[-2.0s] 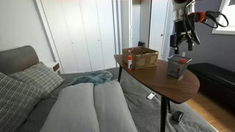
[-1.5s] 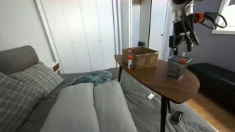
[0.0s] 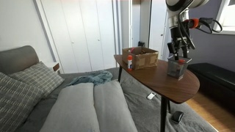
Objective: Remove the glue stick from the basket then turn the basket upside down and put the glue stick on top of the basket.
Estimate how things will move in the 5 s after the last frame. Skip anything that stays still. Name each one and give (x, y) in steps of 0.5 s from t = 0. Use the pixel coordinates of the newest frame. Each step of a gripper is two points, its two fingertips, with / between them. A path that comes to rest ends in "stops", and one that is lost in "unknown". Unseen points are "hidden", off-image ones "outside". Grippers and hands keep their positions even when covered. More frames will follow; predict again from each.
glue stick with orange cap: (181, 68) (181, 68) (181, 68) (181, 68) (179, 58) (171, 52) (163, 57) (158, 65) (157, 68) (157, 70) (157, 70)
gripper: (185, 58)/(177, 60) (185, 59)/(180, 60) (185, 60)/(180, 61) (184, 60)/(180, 61) (183, 50)/(179, 51) (175, 40)/(171, 42) (166, 46)/(163, 48) (159, 59)/(156, 61) (158, 59)/(154, 62) (167, 47)/(156, 51) (176, 49)/(162, 51)

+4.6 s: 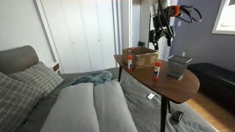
gripper: (170, 46)/(158, 50) (176, 51)/(162, 52) (178, 58)/(163, 57) (176, 64)/(167, 63) (175, 63)/(174, 63) (173, 61)/(173, 60) (173, 60)/(172, 60) (178, 64)/(173, 60) (186, 66)/(175, 59) (195, 61)/(180, 58) (194, 52)/(180, 54)

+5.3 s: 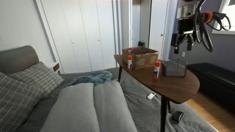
gray wire mesh basket: (175, 68) (175, 68) (175, 68) (175, 68) (175, 68) (175, 68) (175, 68) (175, 68) (176, 68) (176, 66) (176, 60)
gripper: (189, 51)/(177, 54) (185, 51)/(175, 54) (180, 52)/(175, 56) (173, 55)/(174, 60) (166, 57)/(172, 62) (165, 58)/(171, 63) (164, 59)/(170, 64) (163, 62)/(168, 67) (163, 65)/(168, 70) (164, 63)/(168, 67) (165, 55)/(169, 59)

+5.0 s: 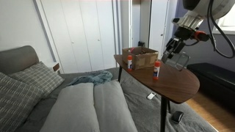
gray wire mesh basket: (176, 60) (176, 60) (175, 60) (174, 63) (175, 63) (177, 66) stops
gripper: (165, 55)/(169, 59) (166, 52)/(172, 57) (168, 52)/(173, 56) (167, 55)/(172, 59) (168, 56)/(172, 60) (170, 56)/(175, 61) (168, 54)/(173, 60) (162, 50)/(166, 55) (160, 55)/(163, 60) (160, 56)/(164, 60) (158, 58)/(159, 62)

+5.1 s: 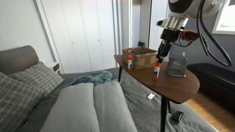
glue stick with orange cap: (157, 70) (157, 66) (158, 62) (171, 45) (180, 43) (181, 46) (181, 49) stops
gripper: (158, 59)/(159, 63) (157, 64)/(157, 66) (158, 59)/(158, 61) (171, 39)/(171, 41) (181, 37)/(181, 38) (181, 42)/(181, 43) (180, 44)/(180, 45) (179, 36)/(180, 39) (186, 26)/(187, 28) (197, 20)/(196, 21) (200, 20)/(197, 21)

